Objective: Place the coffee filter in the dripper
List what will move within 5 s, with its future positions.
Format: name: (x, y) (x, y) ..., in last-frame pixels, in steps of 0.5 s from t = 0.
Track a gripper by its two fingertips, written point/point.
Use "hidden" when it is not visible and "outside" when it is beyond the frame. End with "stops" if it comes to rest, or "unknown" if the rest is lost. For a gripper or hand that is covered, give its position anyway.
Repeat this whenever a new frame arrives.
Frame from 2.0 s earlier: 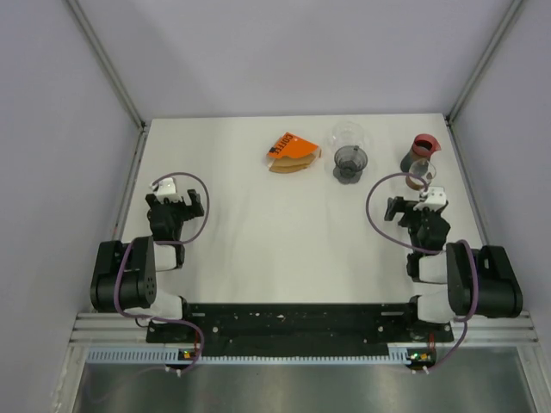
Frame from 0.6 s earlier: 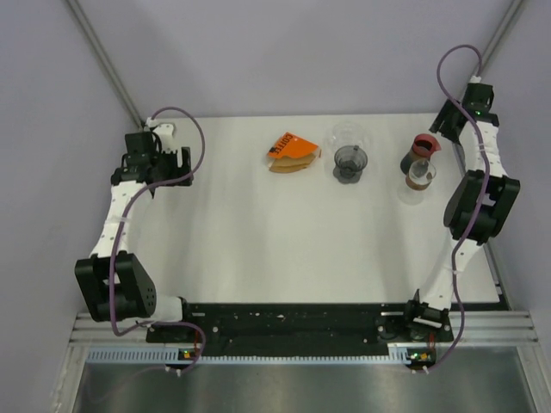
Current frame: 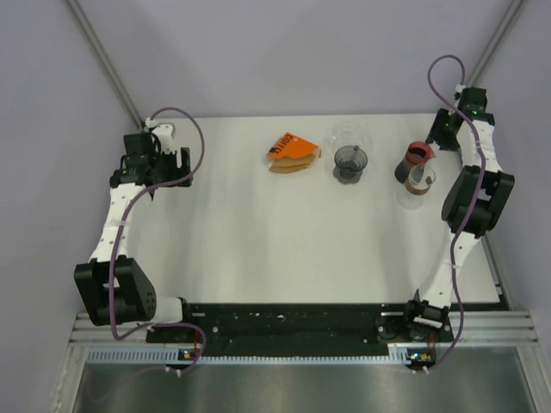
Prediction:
red-rimmed dark carafe: (413, 163) (413, 163) (413, 160) (414, 140) (319, 162) (275, 201) (262, 213) stops
smoky gray dripper: (350, 163) (350, 163) (350, 163) (350, 163) (350, 163) (350, 163) (350, 163) (349, 163) (348, 163) (343, 161) (339, 163)
robot's right gripper: (427, 143)/(440, 148) (429, 139)/(447, 144) (423, 157)/(427, 158) (422, 142)/(426, 144) (328, 136)/(333, 135) (271, 201)/(275, 199) (266, 204)/(270, 203) (258, 200)/(275, 194) (341, 143)/(364, 145) (353, 167)/(359, 168) (350, 156)/(358, 157)

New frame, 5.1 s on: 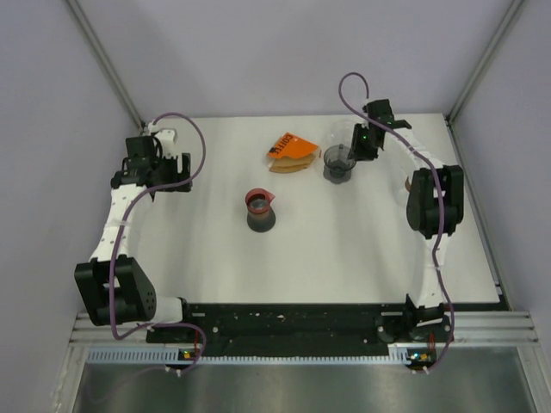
smoky gray dripper: (338, 163) (333, 160) (316, 161) (281, 187) (267, 195) (266, 193) (261, 192) stops
robot's left gripper: (167, 182)/(191, 183) (172, 185)/(196, 187) (209, 171)/(224, 185) (233, 173)/(240, 193) (244, 183)/(246, 191) (244, 183)/(245, 184) (239, 187)/(240, 189) (238, 187)/(239, 189) (238, 188)/(239, 190) (233, 190)/(238, 199) (226, 186)/(235, 201)
robot's right gripper: (349, 158)/(355, 159) (347, 163)/(347, 163) (310, 145)/(310, 145) (277, 182)/(277, 182) (265, 188)/(265, 188) (263, 178)/(266, 172) (265, 155)/(273, 147) (264, 155)/(271, 147) (265, 174)/(276, 164) (266, 164)/(278, 155) (302, 142)/(317, 144)

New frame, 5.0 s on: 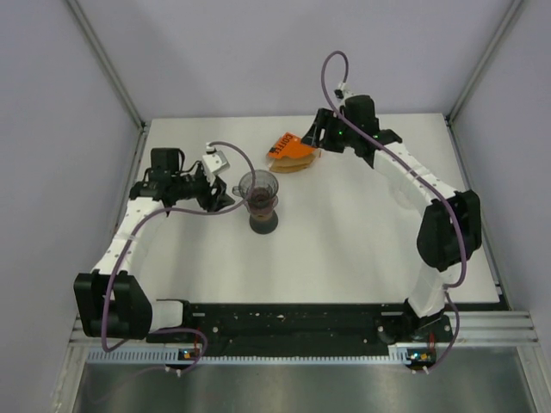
brown paper coffee filter: (293, 159) (293, 159) (293, 159) (293, 159) (292, 159) (292, 158) (292, 160) (296, 164) (303, 166) (301, 161) (283, 166)
robot's left gripper: (226, 186)/(234, 201) (209, 178)/(223, 189) (197, 178)/(213, 186) (194, 177)/(210, 186) (193, 177)/(209, 185) (192, 176)/(208, 184) (192, 176)/(208, 185) (191, 176)/(208, 184) (191, 175)/(207, 183) (185, 167)/(202, 176) (188, 150)/(206, 159)
robot's right gripper: (302, 142)/(316, 144) (301, 158)/(307, 165) (302, 160)/(304, 167) (292, 160)/(294, 167) (291, 160)/(293, 167) (292, 162)/(293, 167) (291, 158)/(291, 160) (298, 166)/(298, 166) (303, 164)/(303, 164) (326, 140)/(327, 140) (306, 141)/(306, 141)

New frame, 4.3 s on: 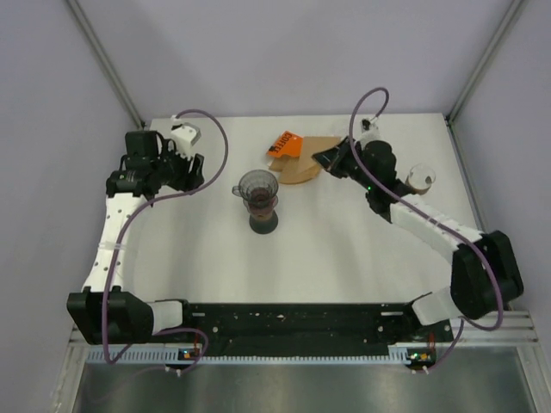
brown paper coffee filter: (307, 160) (289, 164) (271, 169) (261, 171) (258, 169) (254, 165) (247, 168) (241, 169) (244, 164) (248, 164) (256, 167)
robot's left gripper: (186, 172)/(203, 180) (189, 154)/(206, 163) (187, 148)/(205, 157) (220, 145)/(242, 166) (238, 150)/(261, 167) (240, 152)/(251, 159) (240, 161)/(240, 161) (242, 160)/(242, 160) (242, 154)/(242, 154) (239, 153)/(239, 153) (239, 167)/(239, 167)
robot's right gripper: (314, 155)/(314, 155) (317, 140)/(317, 140) (279, 162)/(279, 162) (266, 164)/(266, 164) (261, 166)/(261, 166) (259, 165)/(259, 165) (262, 182)/(257, 178) (267, 159)/(294, 126) (243, 157)/(267, 152) (259, 161)/(260, 160) (271, 165)/(271, 165)

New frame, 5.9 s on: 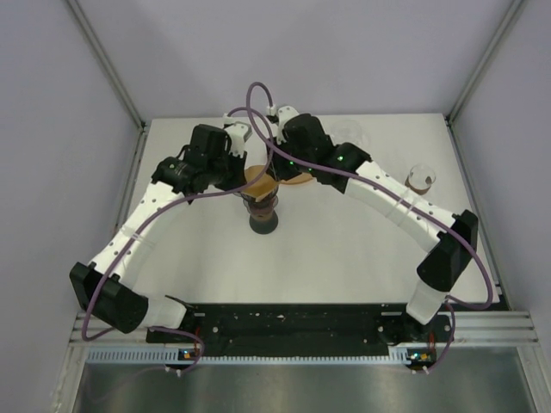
robot's left gripper: (245, 183)/(245, 183) (242, 180)/(252, 184) (235, 175)/(252, 181) (231, 176)/(249, 182) (228, 169)/(247, 174) (229, 170)/(246, 173) (236, 176)/(245, 177) (238, 179)/(246, 180) (242, 182)/(249, 183) (245, 184)/(248, 184) (246, 184)/(249, 185)
robot's right gripper: (268, 170)/(274, 167) (267, 167)/(268, 167) (268, 173)/(269, 173) (265, 175)/(272, 171) (263, 180)/(272, 162) (254, 208)/(253, 185) (255, 211)/(253, 199) (254, 212)/(253, 205) (253, 213)/(251, 205) (252, 209)/(251, 189) (262, 176)/(271, 158)

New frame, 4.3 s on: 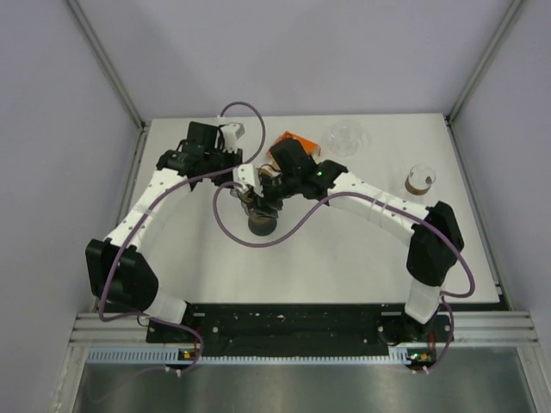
robot's right gripper: (251, 215)/(249, 198) (255, 191)/(259, 169) (263, 177)/(276, 165) (263, 180)/(265, 179) (262, 181)/(263, 179) (261, 183)/(268, 176) (267, 182)/(278, 174) (275, 181)/(276, 180) (270, 187)/(279, 182) (268, 191)/(279, 185) (277, 185)/(288, 166)

